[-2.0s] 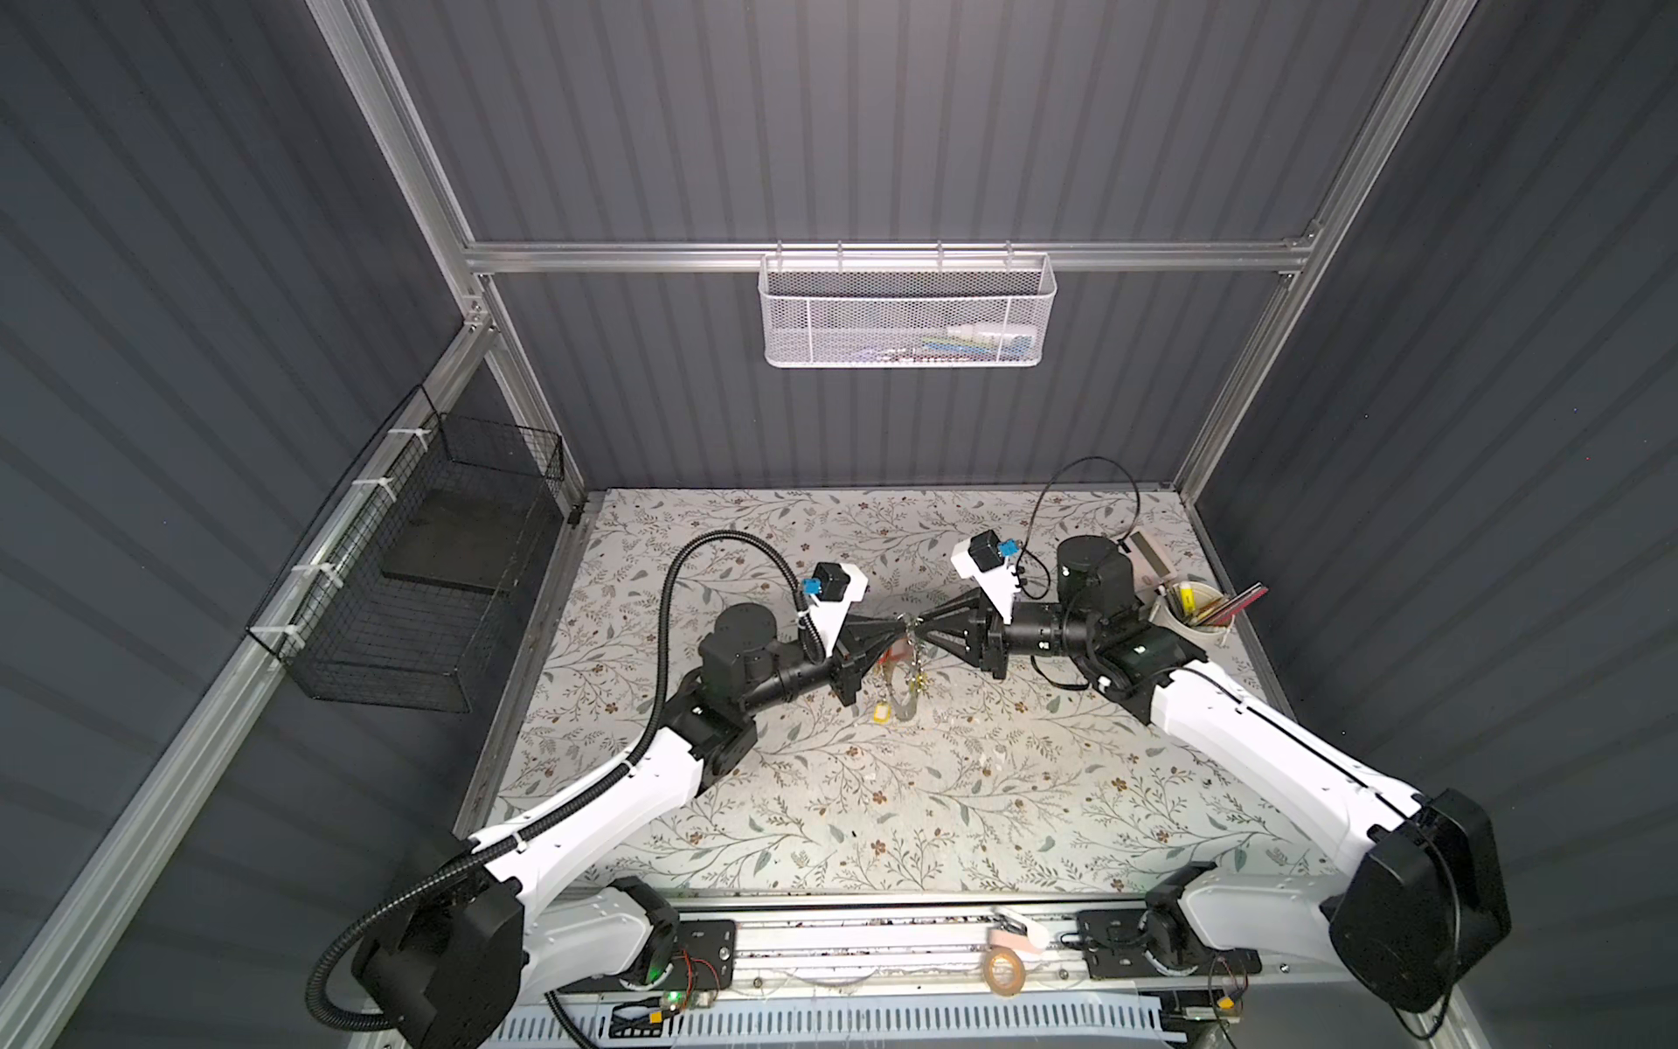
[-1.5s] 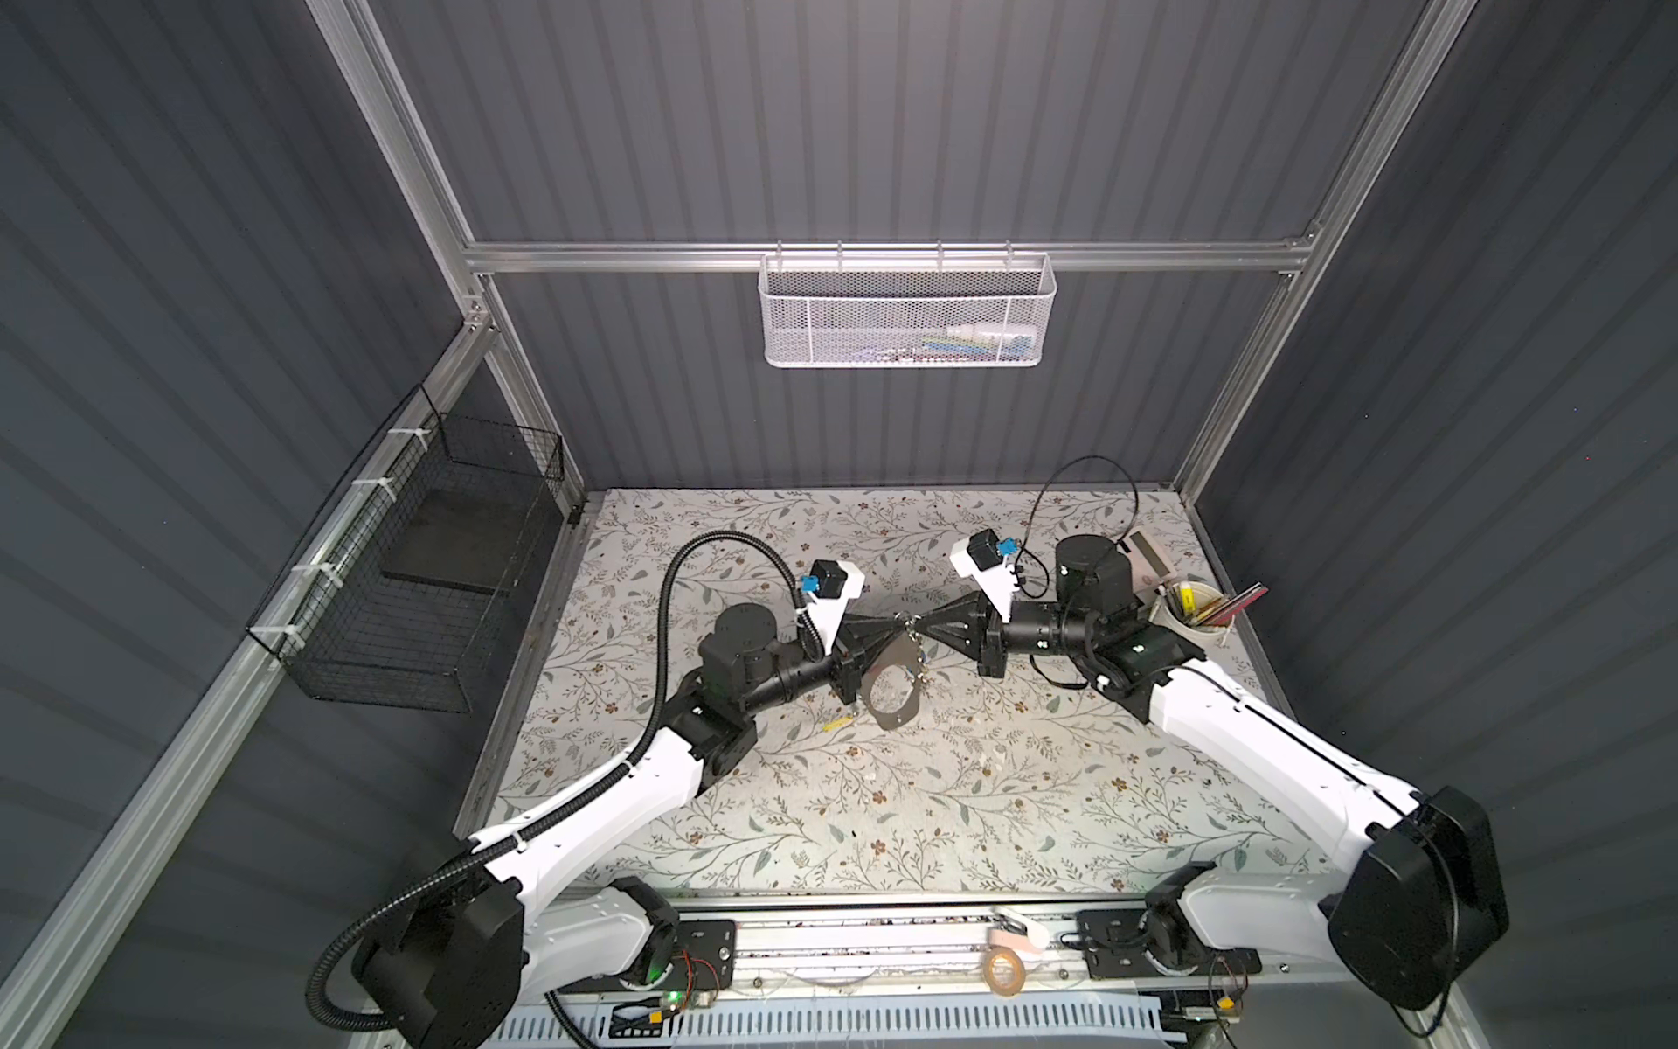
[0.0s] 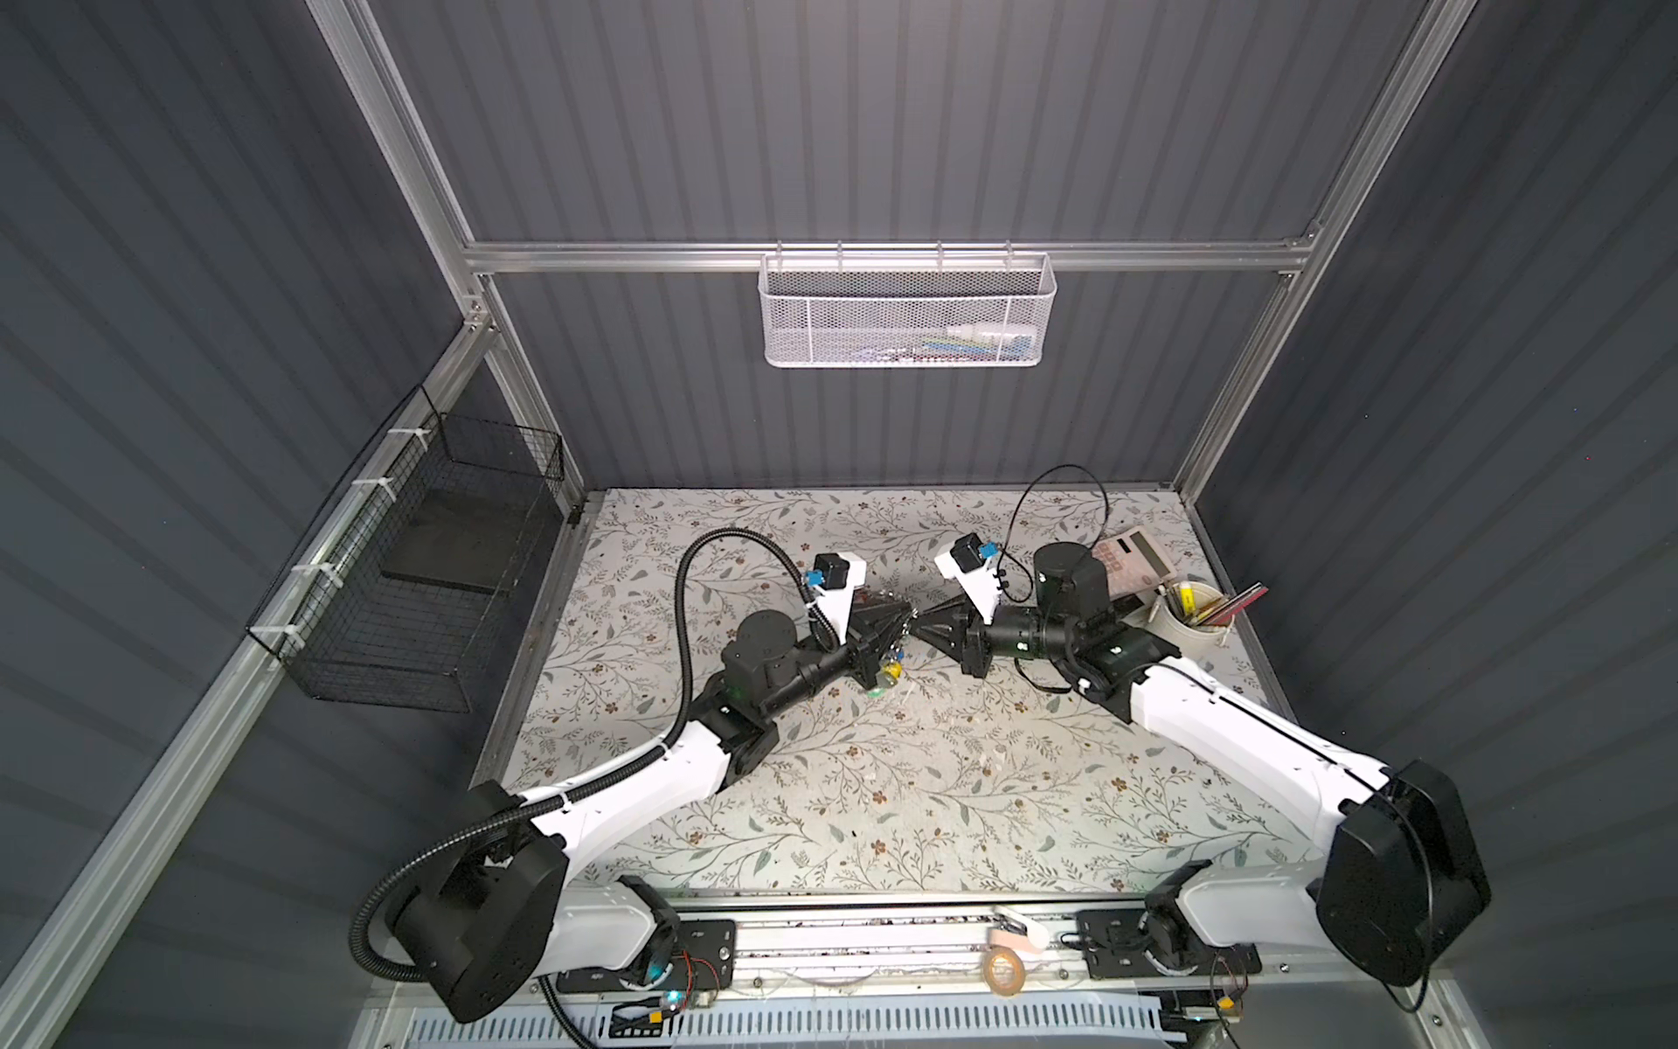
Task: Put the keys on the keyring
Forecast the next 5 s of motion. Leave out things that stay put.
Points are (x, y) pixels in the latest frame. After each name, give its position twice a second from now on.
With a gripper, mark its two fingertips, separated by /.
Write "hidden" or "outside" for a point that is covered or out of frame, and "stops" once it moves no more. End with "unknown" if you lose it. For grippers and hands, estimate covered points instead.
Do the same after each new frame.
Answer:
large metal keyring with tagged keys: (891, 653) (921, 668) (938, 673) (935, 669) (935, 669) (938, 669) (933, 669) (928, 669) (924, 673) stops
robot's right gripper: (904, 628)/(906, 624) (915, 645)/(920, 633) (960, 638)/(966, 617) (947, 620)/(950, 606) (950, 610)/(952, 597) (943, 618)/(943, 608) (938, 622)/(938, 617) (938, 621)/(938, 621) (930, 624)/(930, 623) stops

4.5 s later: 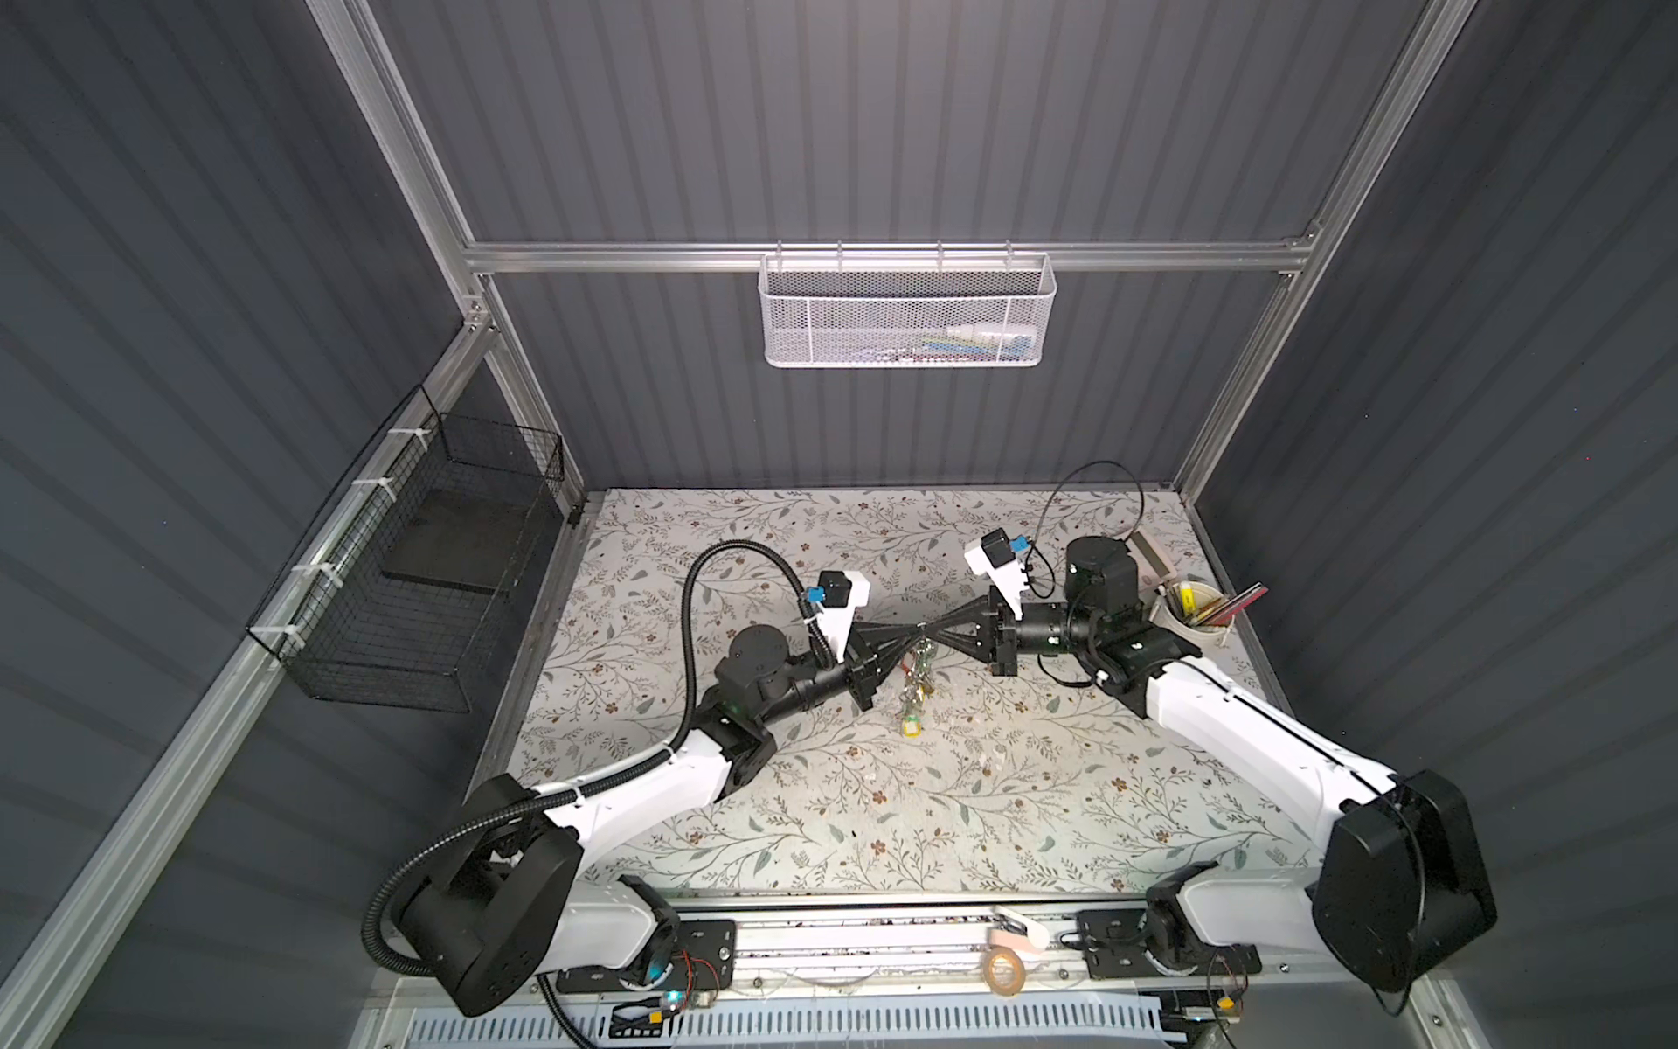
robot's left gripper: (920, 632)/(921, 632) (905, 633)/(911, 639) (873, 622)/(887, 641) (891, 633)/(898, 653) (904, 643)/(907, 656) (908, 648)/(910, 657) (914, 653)/(914, 653) (916, 649)/(916, 649) (917, 643)/(917, 643) (918, 628)/(918, 628) (918, 621)/(918, 621)
robot's right gripper: (926, 630)/(926, 630) (925, 629)/(925, 629) (922, 630)/(922, 629) (920, 645)/(920, 645) (919, 647)/(919, 647) (919, 649)/(919, 648) (917, 648)/(917, 648) (920, 642)/(922, 628) (947, 619)/(955, 597) (929, 622)/(933, 601) (943, 609)/(947, 588)

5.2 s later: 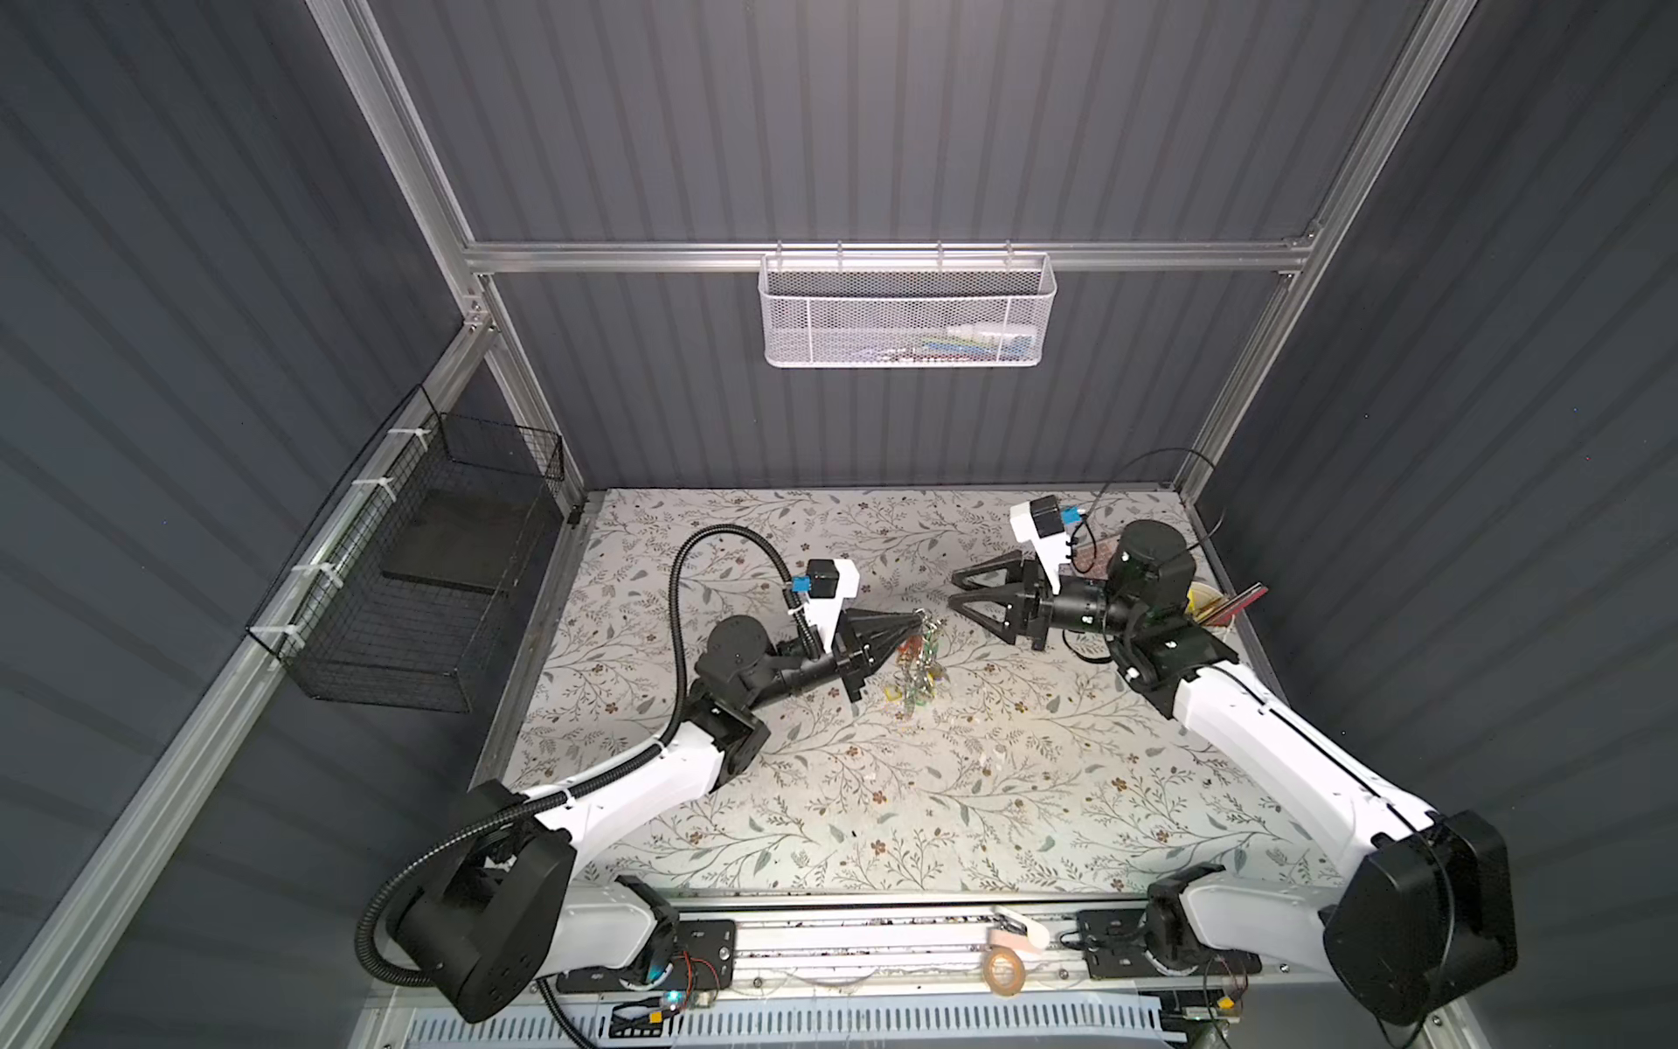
robot's right gripper: (949, 606)/(951, 582) (932, 614)/(932, 607) (921, 621)/(921, 615) (931, 621)/(932, 609) (960, 606)/(960, 589) (936, 604)/(933, 592) (930, 615)/(928, 608) (928, 612)/(928, 611) (928, 615)/(928, 614) (930, 624)/(930, 624) (929, 632)/(929, 632)

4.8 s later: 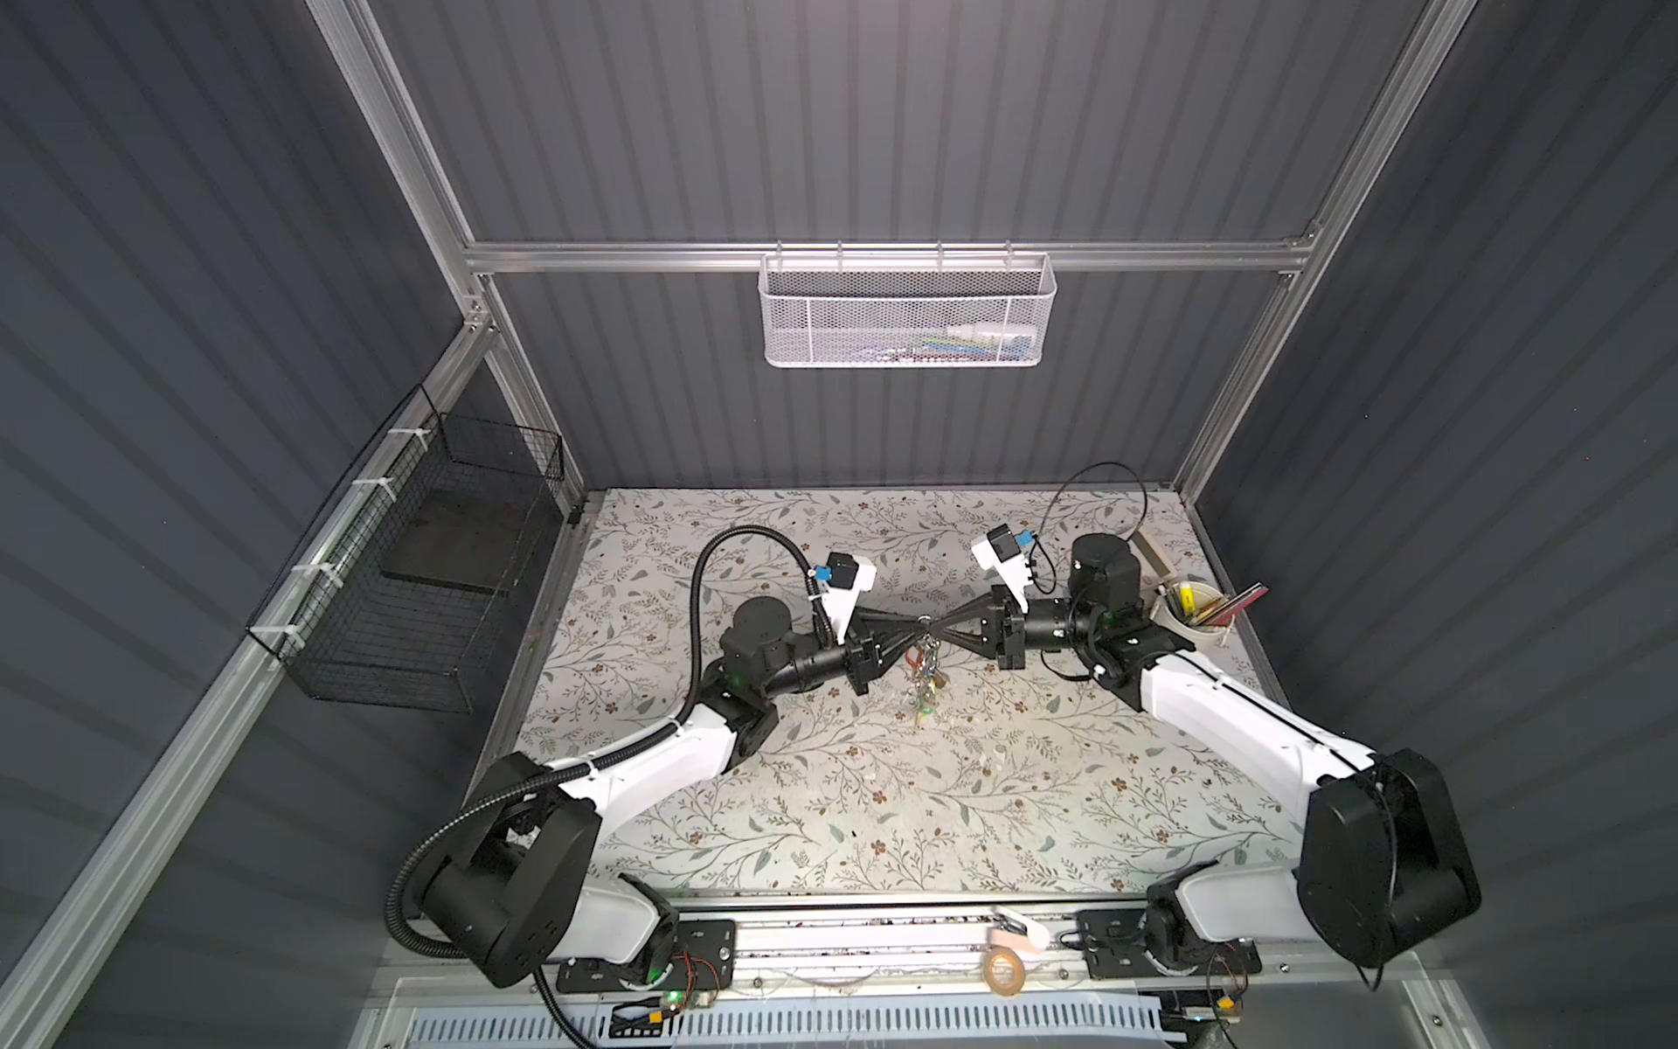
robot's left gripper: (923, 626)/(928, 632) (921, 631)/(927, 639) (932, 640)/(935, 648) (910, 625)/(915, 638) (889, 622)/(892, 636) (905, 649)/(907, 661) (908, 636)/(910, 644) (912, 639)/(914, 644) (911, 642)/(911, 642) (895, 632)/(895, 632) (897, 618)/(897, 618)
robot's right gripper: (930, 630)/(930, 629) (927, 638)/(927, 638) (919, 649)/(919, 649) (919, 647)/(919, 646) (918, 646)/(918, 645) (918, 644)/(918, 644) (918, 645)/(918, 645) (918, 646)/(917, 645) (919, 645)/(919, 640) (936, 624)/(937, 606) (917, 609)/(918, 592)

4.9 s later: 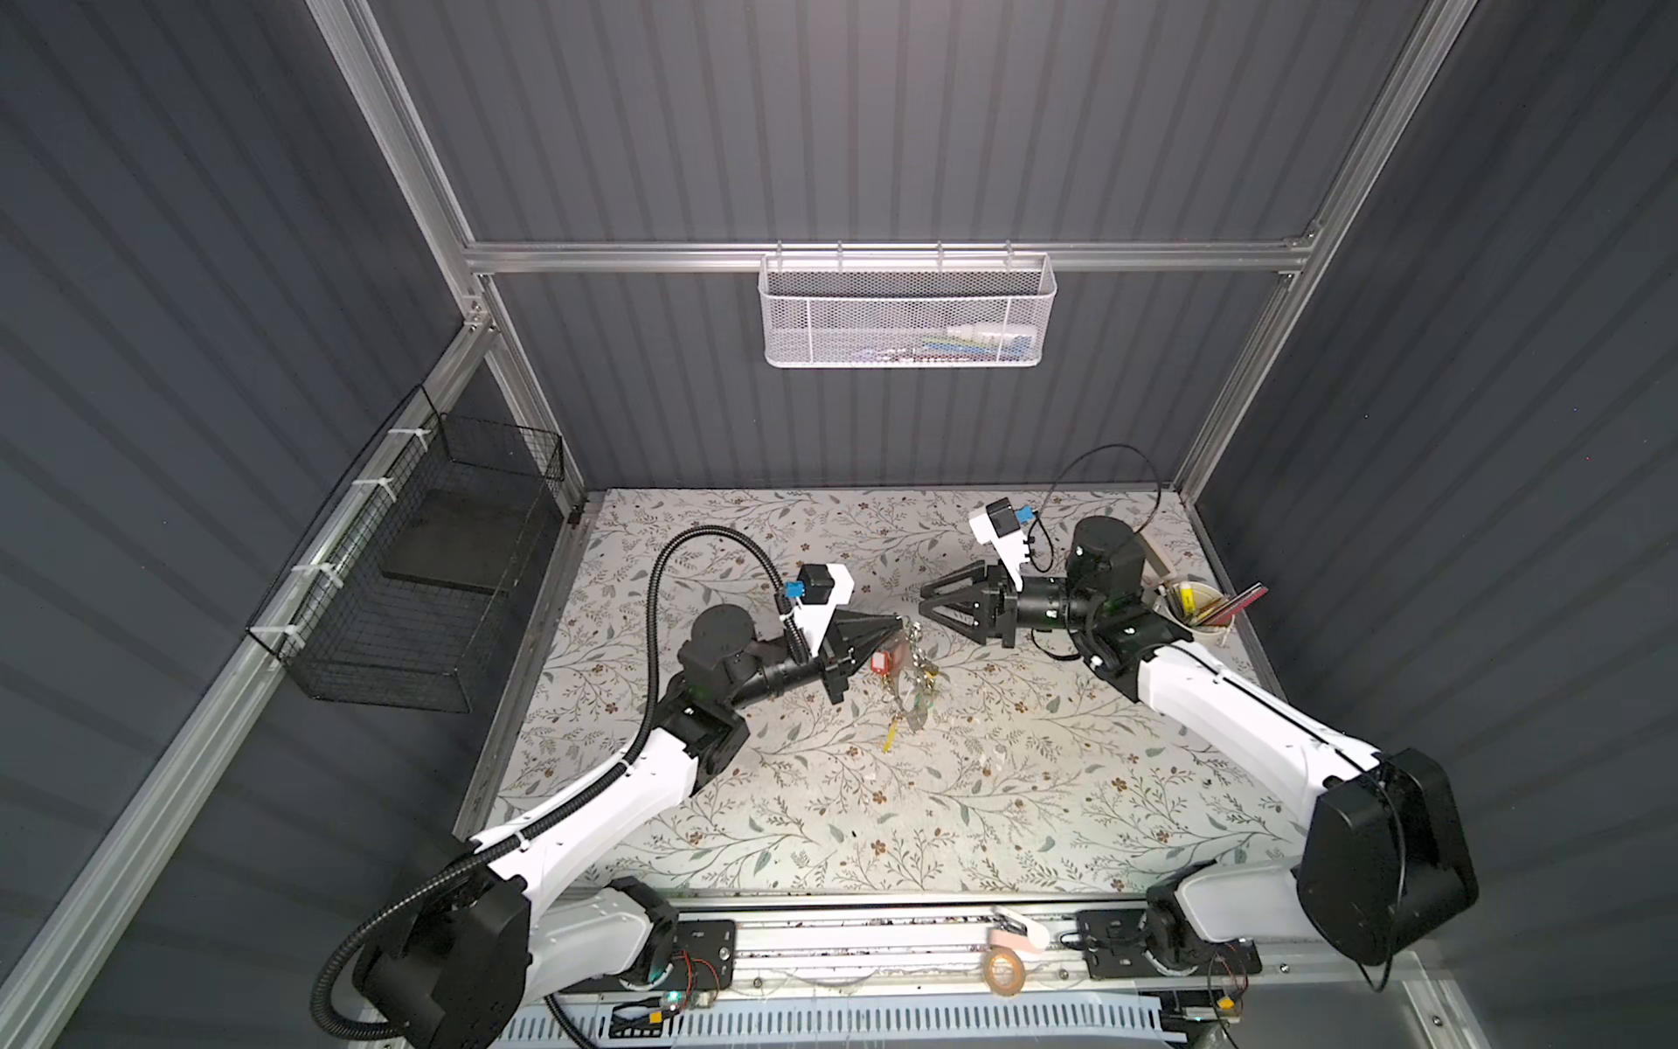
large metal keyring with tagged keys: (907, 677) (900, 663) (894, 654) (885, 648) (879, 643) (897, 645) stops

